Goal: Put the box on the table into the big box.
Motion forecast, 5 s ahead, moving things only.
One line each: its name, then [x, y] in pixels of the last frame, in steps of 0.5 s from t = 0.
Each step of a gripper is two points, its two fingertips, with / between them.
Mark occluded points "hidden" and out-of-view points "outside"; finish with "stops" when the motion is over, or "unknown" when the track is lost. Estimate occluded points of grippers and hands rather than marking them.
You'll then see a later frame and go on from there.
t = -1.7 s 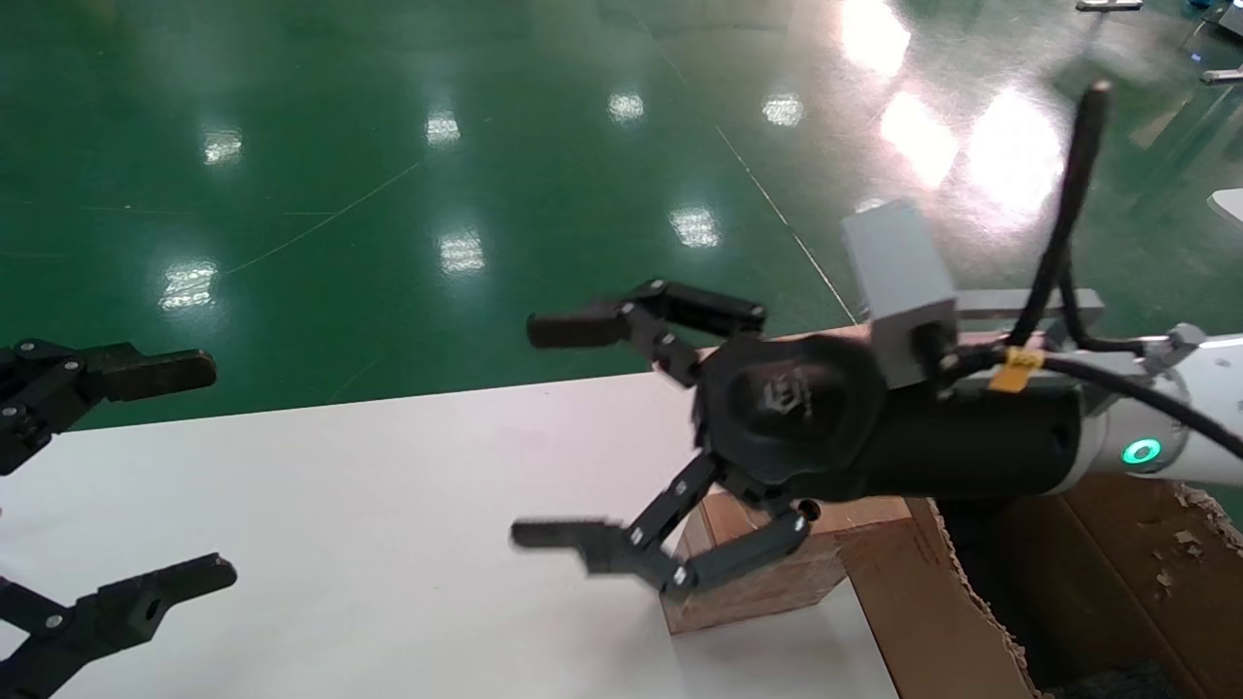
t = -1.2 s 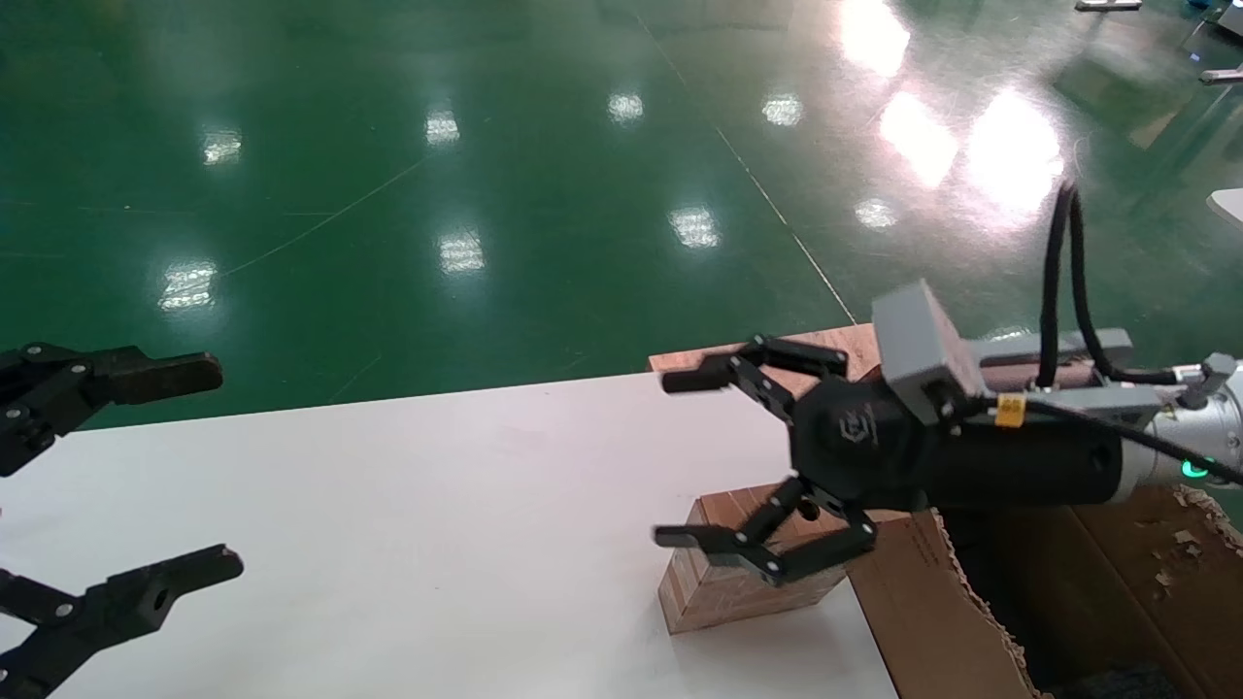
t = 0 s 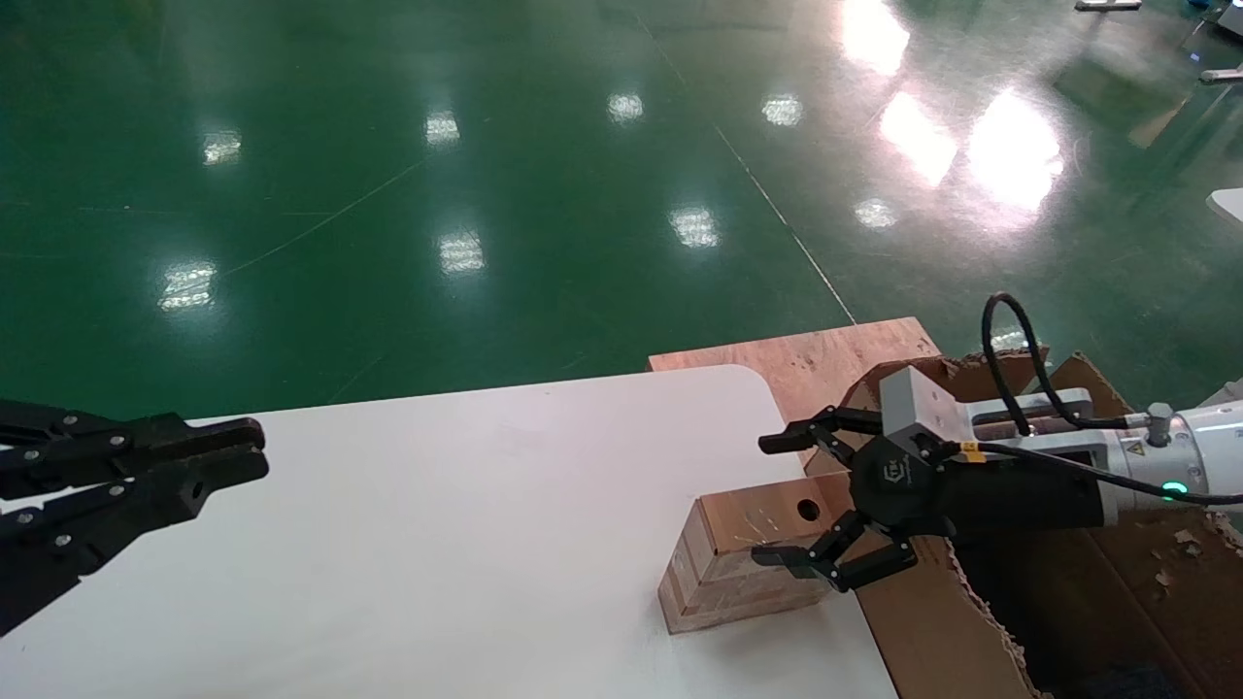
small brown cardboard box: [759, 555] [761, 557] [763, 559] [763, 559] [765, 561] [773, 564] [797, 511] [992, 398] [1137, 432] [1172, 514] [1196, 543]
robot's left gripper: [138, 471]/[135, 440] [138, 459]/[137, 450] [138, 464]/[136, 446] [133, 493]/[127, 421] [112, 538]/[102, 393] [96, 560]/[85, 382] stops
robot's right gripper: [753, 555]/[756, 466] [769, 579]/[769, 491] [773, 582]/[772, 494] [771, 581]/[771, 493] [768, 577]/[768, 498] [756, 563]/[757, 512] [761, 499]/[764, 463] [1014, 329]/[1027, 289] [1176, 386]/[1204, 356] [1214, 444]/outside outside

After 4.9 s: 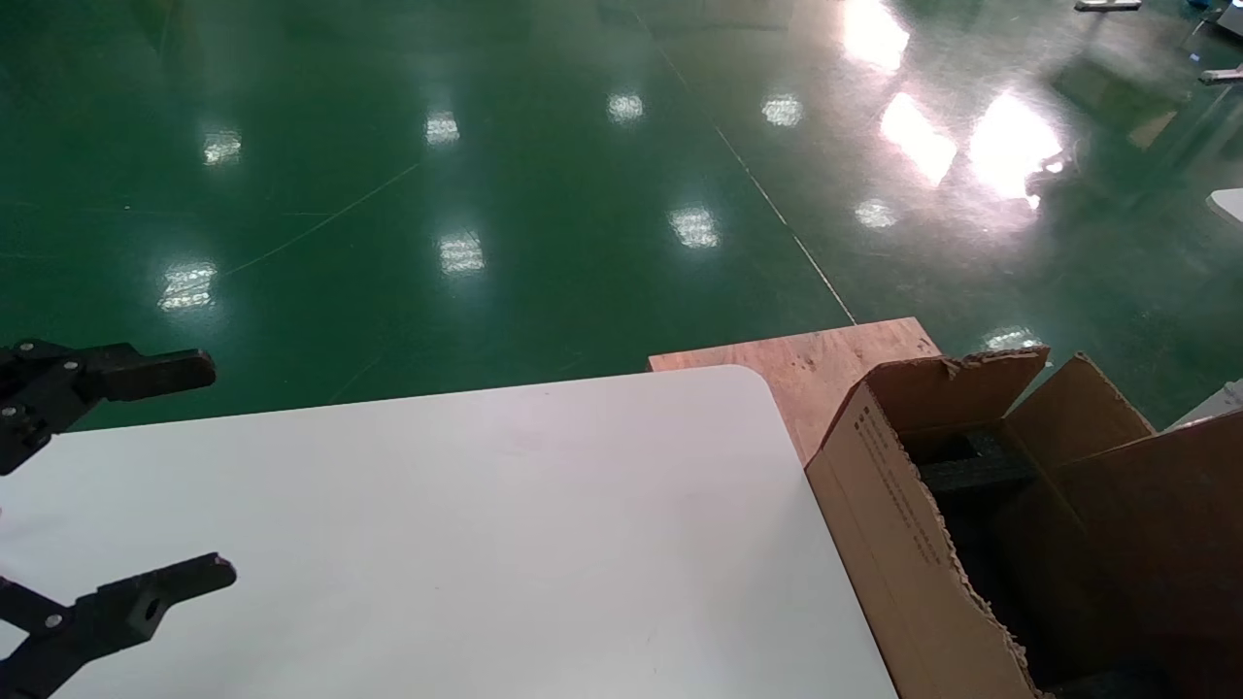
small brown cardboard box: [1196, 548] [1181, 540] [1153, 553] [1142, 551] [1140, 540] [1138, 534] [1124, 532] [1118, 543] [1120, 547] [1049, 582] [1036, 596]
big open cardboard box: [1029, 563] [1034, 563] [1031, 563] [1032, 563] [1050, 560] [1065, 557] [1048, 560] [1039, 562] stops
robot's right gripper: outside outside [1226, 501]/outside [1188, 496]/[1217, 492] [1184, 486]/[1214, 482] [1163, 472]/[1193, 468] [1155, 472]/[1185, 469] [1146, 483]/[1175, 481] [1150, 488]/[1182, 484] [1145, 491]/[1195, 485] [1124, 482]/[1194, 470]

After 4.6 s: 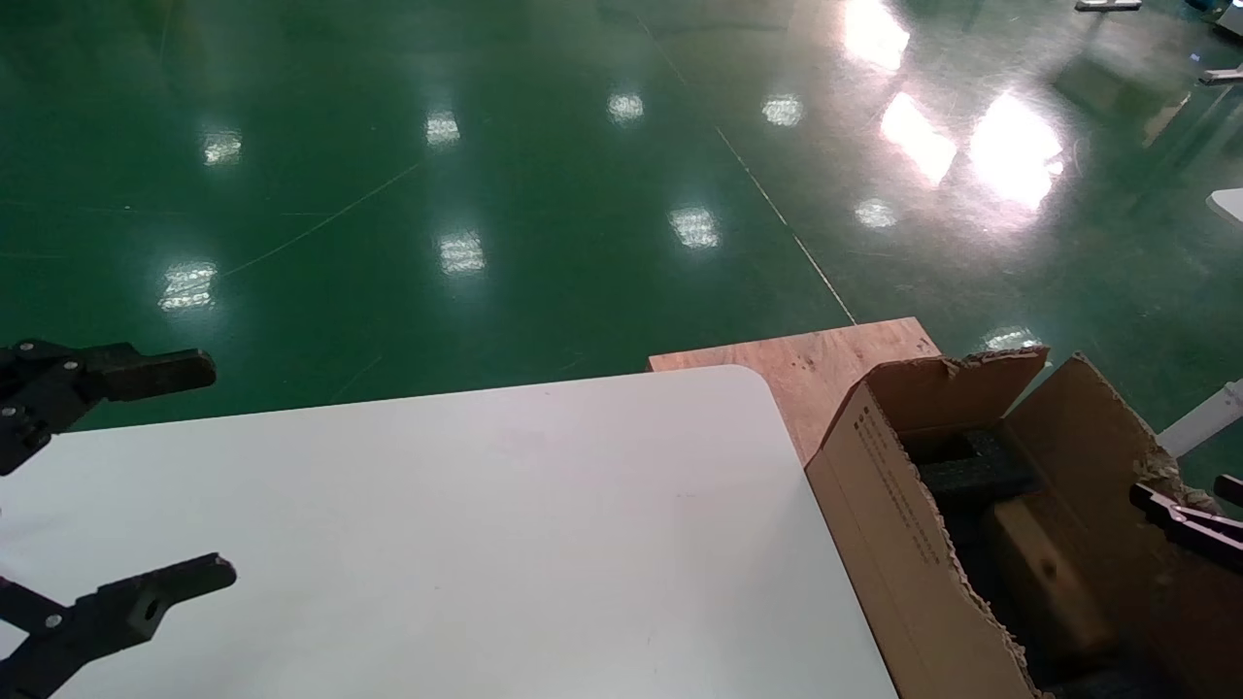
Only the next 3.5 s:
robot's right gripper: [1143, 491]/[1198, 485] [1111, 472]/[1182, 457] [1002, 407]/[1068, 372] [910, 391]/[970, 341] [912, 381]/[971, 328] [850, 328]/[899, 254] [701, 345]/[729, 245] [557, 430]/[571, 299]

